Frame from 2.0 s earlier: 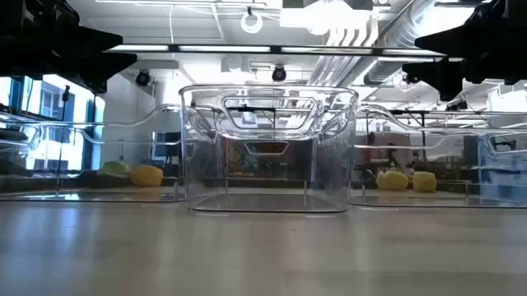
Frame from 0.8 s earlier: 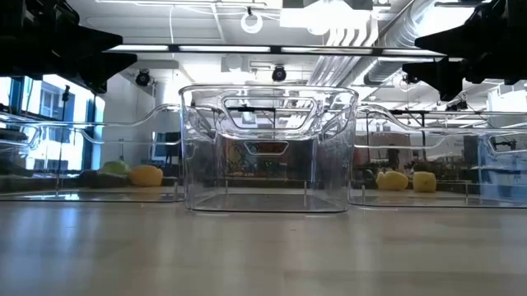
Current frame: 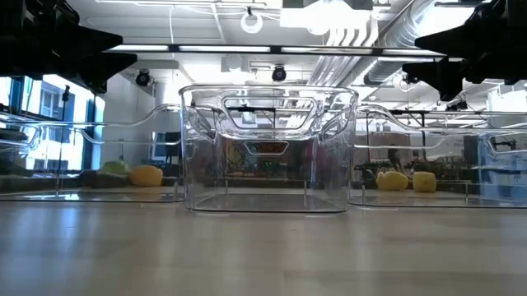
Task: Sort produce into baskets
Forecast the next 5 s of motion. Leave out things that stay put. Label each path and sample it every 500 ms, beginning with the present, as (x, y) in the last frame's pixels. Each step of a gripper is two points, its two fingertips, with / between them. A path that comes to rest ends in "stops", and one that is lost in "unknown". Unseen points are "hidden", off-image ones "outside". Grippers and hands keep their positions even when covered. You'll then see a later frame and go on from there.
dark tapered long vegetable: (102, 179) (102, 179) (102, 179) (102, 179) (102, 179) (102, 179) (102, 179) (102, 179) (111, 145) (134, 62) (127, 81)
robot's left gripper: (136, 59)/(122, 44) (136, 58)/(122, 43) (137, 3)/outside (141, 81)/(156, 76) (93, 142)/(112, 143) (86, 155)/(105, 159) (90, 167)/(108, 171) (88, 182)/(106, 187) (75, 157)/(86, 158) (137, 79)/(143, 68) (51, 81)/(44, 63)

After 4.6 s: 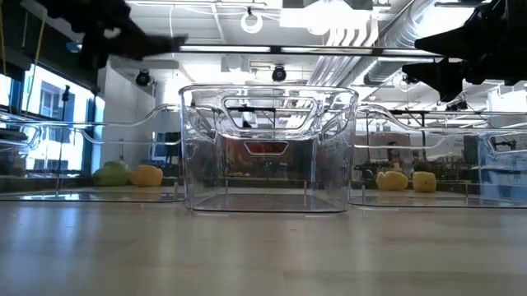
dark tapered long vegetable: (138, 45) (125, 90) (111, 135) (97, 180) (101, 180) stops
robot's left gripper: (142, 58)/(145, 45) (46, 94)/(35, 75) (59, 111)/(53, 96) (175, 12)/outside (183, 8)/outside (178, 33)/(187, 20) (178, 31)/(187, 19) (180, 27)/(188, 17) stops
robot's right gripper: (413, 47)/(402, 69) (413, 49)/(402, 70) (413, 50)/(402, 71) (413, 50)/(402, 71) (422, 2)/(409, 38) outside/(406, 19) outside/(383, 10) outside outside outside outside

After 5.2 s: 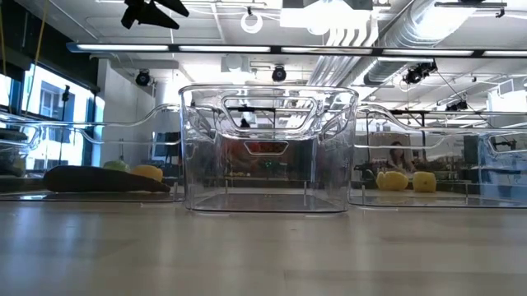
dark long vegetable: hidden hidden hidden (293, 20) (202, 46) (128, 107) (89, 179) (77, 179) (66, 179) stops
robot's left gripper: (180, 27)/(188, 16) (181, 25)/(189, 14) (187, 10)/outside outside outside outside outside outside outside (226, 17)/outside (201, 52)/(206, 39)
robot's right gripper: outside outside outside (310, 19)/(311, 47) (187, 35)/(190, 63) (118, 35)/(128, 74) (155, 43)/(164, 75) (290, 66)/(298, 84) (377, 96)/(395, 109) (381, 127)/(401, 133) (404, 158)/(426, 156)

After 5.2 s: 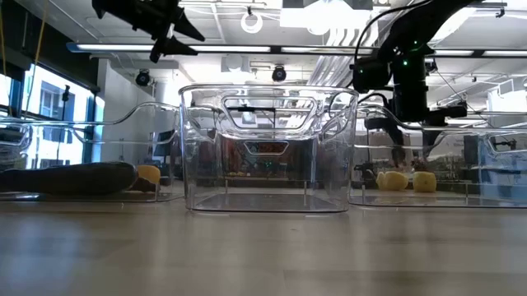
yellow lemon: (424, 182) (424, 182) (424, 182) (425, 182) (428, 182) (425, 173) (399, 130) (399, 60) (418, 65) (388, 141) (386, 179)
robot's right gripper: (405, 157)/(426, 155) (406, 156)/(437, 151) (409, 160)/(440, 155) (412, 173)/(443, 173) (415, 180)/(447, 180) (426, 189)/(452, 187) (402, 146)/(414, 147) (381, 43)/(388, 63) (413, 58)/(425, 81) (401, 40)/(423, 85) outside/(496, 27)

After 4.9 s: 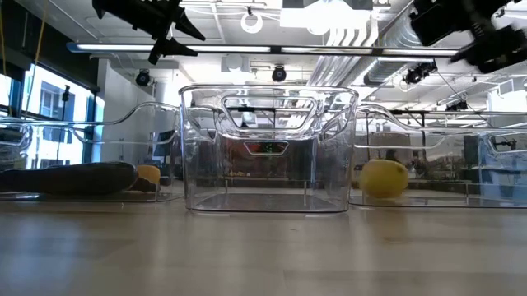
yellow lemon: (384, 178) (396, 183) (396, 183) (396, 183) (396, 183) (396, 183) (396, 183) (394, 182) (387, 182) (381, 182) (379, 182)
yellow lemon: hidden hidden hidden hidden hidden hidden (405, 85) (401, 99) (390, 136) (379, 173) (377, 181)
robot's right gripper: (421, 5)/(456, 57) outside outside outside outside (406, 13)/(425, 43) (380, 87)/(398, 107) (380, 84)/(407, 114) (354, 91)/(378, 111) (379, 157)/(406, 169) (387, 169)/(414, 180)

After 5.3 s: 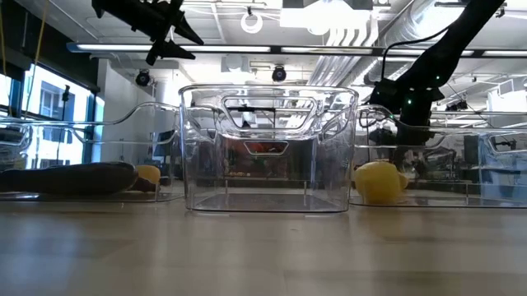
yellow lemon: (393, 181) (393, 181) (393, 181) (393, 181) (391, 179) (405, 151) (418, 124) (428, 136) (433, 180) (440, 183) (440, 183)
robot's left gripper: (196, 57)/(203, 44) (195, 60)/(202, 47) (193, 63)/(200, 50) (193, 63)/(200, 51) (193, 63)/(200, 50) (196, 59)/(202, 45) (196, 59)/(203, 44) (212, 47)/(219, 29) (181, 77)/(194, 67) (149, 158)/(159, 159) (148, 171)/(158, 172)
robot's right gripper: (390, 169)/(416, 180) (382, 177)/(407, 188) (385, 177)/(411, 188) (386, 177)/(412, 187) (391, 180)/(404, 184) (353, 96)/(365, 107) (368, 82)/(383, 100) (423, 114)/(440, 130) (400, 105)/(419, 128) (363, 93)/(388, 117) (362, 97)/(388, 117)

